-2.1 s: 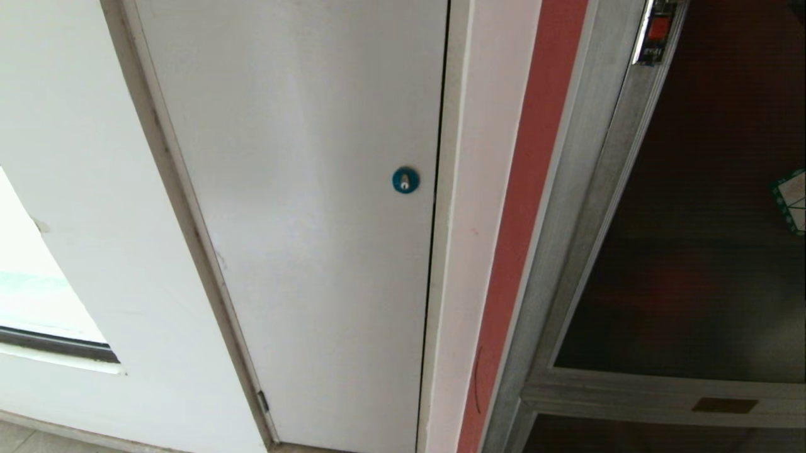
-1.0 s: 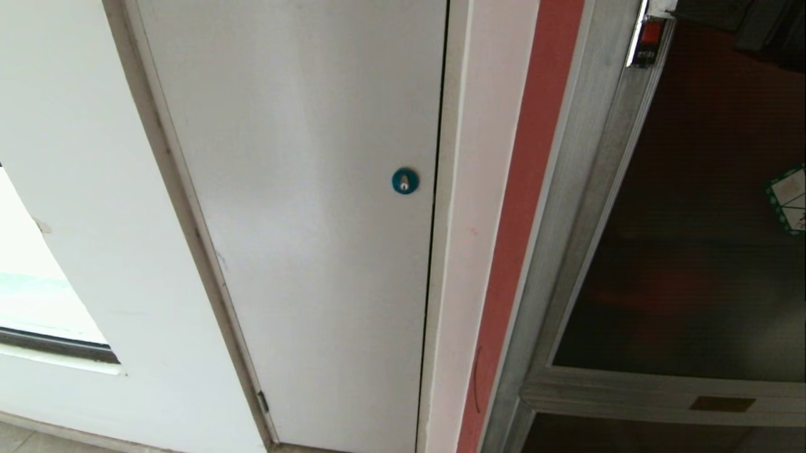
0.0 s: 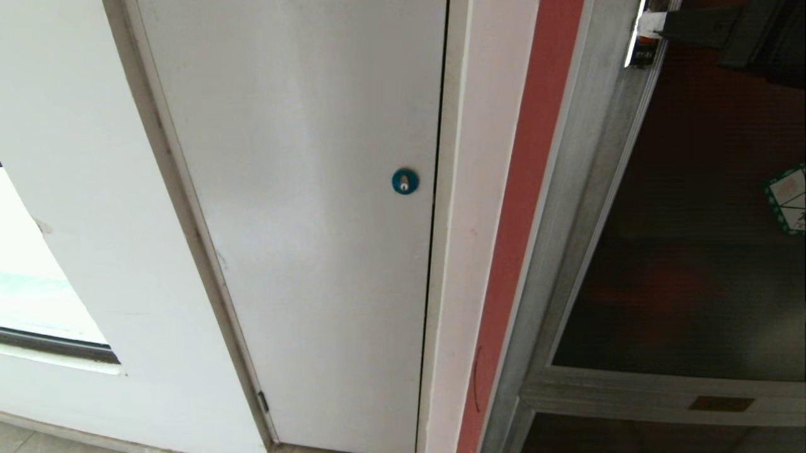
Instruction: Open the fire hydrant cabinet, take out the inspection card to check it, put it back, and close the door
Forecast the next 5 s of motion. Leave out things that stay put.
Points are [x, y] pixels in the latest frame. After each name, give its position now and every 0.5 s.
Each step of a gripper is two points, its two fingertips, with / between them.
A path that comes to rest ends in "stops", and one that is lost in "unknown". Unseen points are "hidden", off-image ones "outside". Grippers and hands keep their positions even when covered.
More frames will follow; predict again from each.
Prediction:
right gripper: [639, 29]/[641, 19] [669, 21]/[672, 11] [700, 12]/[702, 4] outside outside outside [651, 22]/[654, 11] [646, 26]/[649, 15] [645, 30]/[647, 19] [644, 31]/[646, 20] [643, 24]/[645, 13]

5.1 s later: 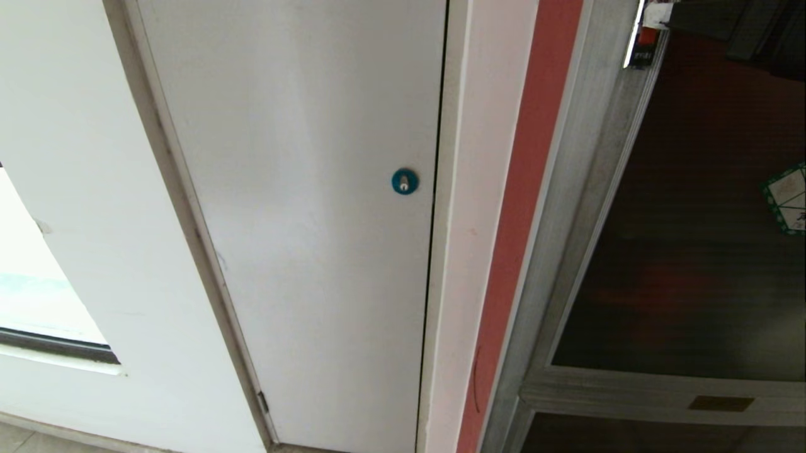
right gripper: [642, 21]/[645, 10] [641, 25]/[643, 14] [640, 31]/[643, 19] [641, 31]/[644, 20] [640, 30]/[643, 19] [640, 30]/[643, 18] [651, 27]/[653, 15] [674, 18]/[676, 7] [688, 13]/[690, 3] outside outside

